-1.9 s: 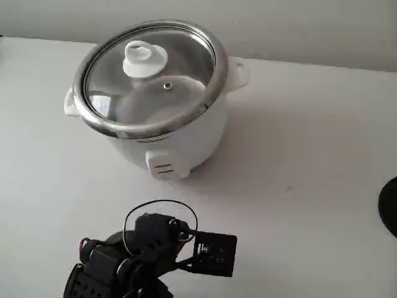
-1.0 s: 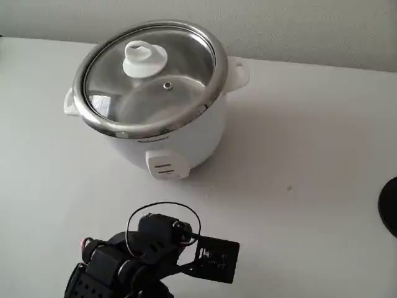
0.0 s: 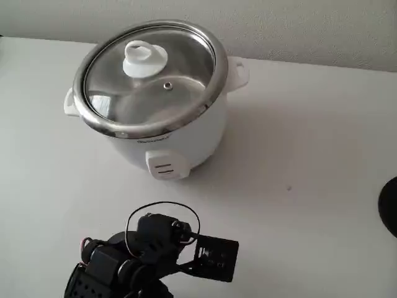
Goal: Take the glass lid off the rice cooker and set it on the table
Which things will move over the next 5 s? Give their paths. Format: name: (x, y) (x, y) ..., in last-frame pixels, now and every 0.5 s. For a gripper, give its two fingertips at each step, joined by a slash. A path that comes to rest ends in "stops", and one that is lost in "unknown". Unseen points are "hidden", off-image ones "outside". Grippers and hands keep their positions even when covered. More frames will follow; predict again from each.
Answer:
glass lid with white knob: (150, 74) (150, 74) (150, 74) (150, 74) (150, 74) (150, 74) (150, 73) (150, 74) (150, 74) (147, 63) (228, 74)
gripper: (191, 238)/(191, 238) (206, 233)/(208, 226) (214, 166)/(209, 135) (148, 85)/(142, 43) (124, 57)/(115, 16) (137, 47)/(128, 7) (147, 48)/(137, 8) (158, 43)/(149, 3) (148, 32)/(147, 25) (145, 14)/(145, 14) (224, 10)/(224, 10)

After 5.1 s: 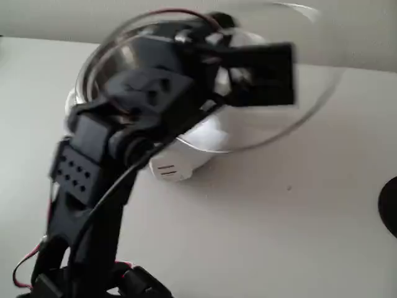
glass lid with white knob: (248, 77) (297, 145) (310, 189) (287, 184) (281, 190) stops
gripper: (248, 19)/(248, 19) (318, 107)/(318, 107) (319, 145)/(319, 145) (295, 155)/(295, 155) (289, 167)/(291, 162) (279, 177)/(291, 153) (252, 174)/(263, 147) (214, 177)/(219, 154) (192, 194)/(193, 187) (184, 220)/(184, 220) (191, 229)/(191, 229)

